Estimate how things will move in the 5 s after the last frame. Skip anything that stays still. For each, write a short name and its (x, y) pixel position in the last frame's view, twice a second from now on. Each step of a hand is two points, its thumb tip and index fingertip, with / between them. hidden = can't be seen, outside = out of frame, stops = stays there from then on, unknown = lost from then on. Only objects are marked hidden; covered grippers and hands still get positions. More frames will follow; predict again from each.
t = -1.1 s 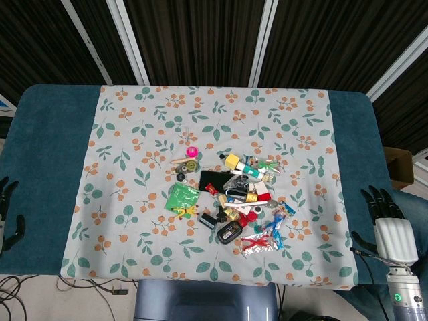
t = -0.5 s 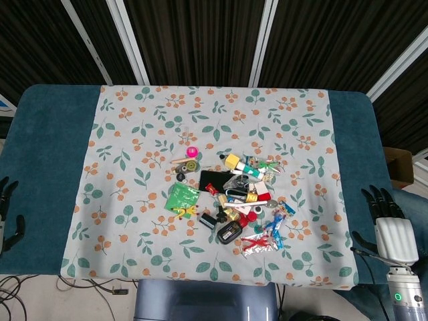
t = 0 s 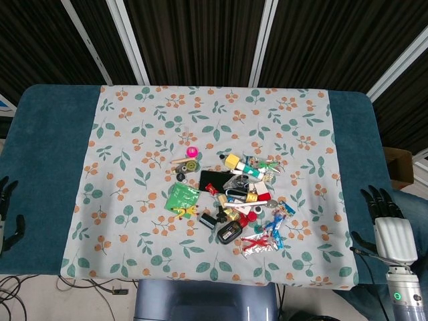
right robot hand: (352, 231)/(361, 190) (336, 224)/(341, 185) (311, 211)/(309, 178) (283, 210)/(279, 187) (267, 209)/(263, 191) (259, 208)/(259, 195) (256, 207)/(256, 197) (255, 207)/(255, 198) (254, 207)/(254, 200) (254, 209)/(255, 202) (253, 209)/(254, 203)

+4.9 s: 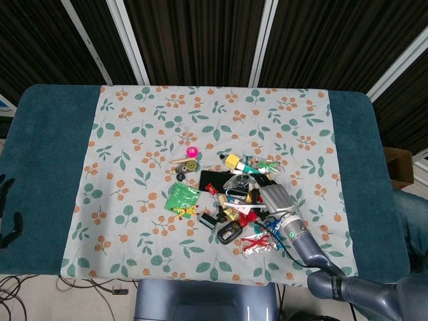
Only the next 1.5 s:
long white stick: (245, 206) (244, 204) (244, 198) (250, 184)
right robot hand: (253, 209)/(254, 203) (252, 208)/(253, 202) (253, 203)/(255, 197) (258, 191)/(260, 185)

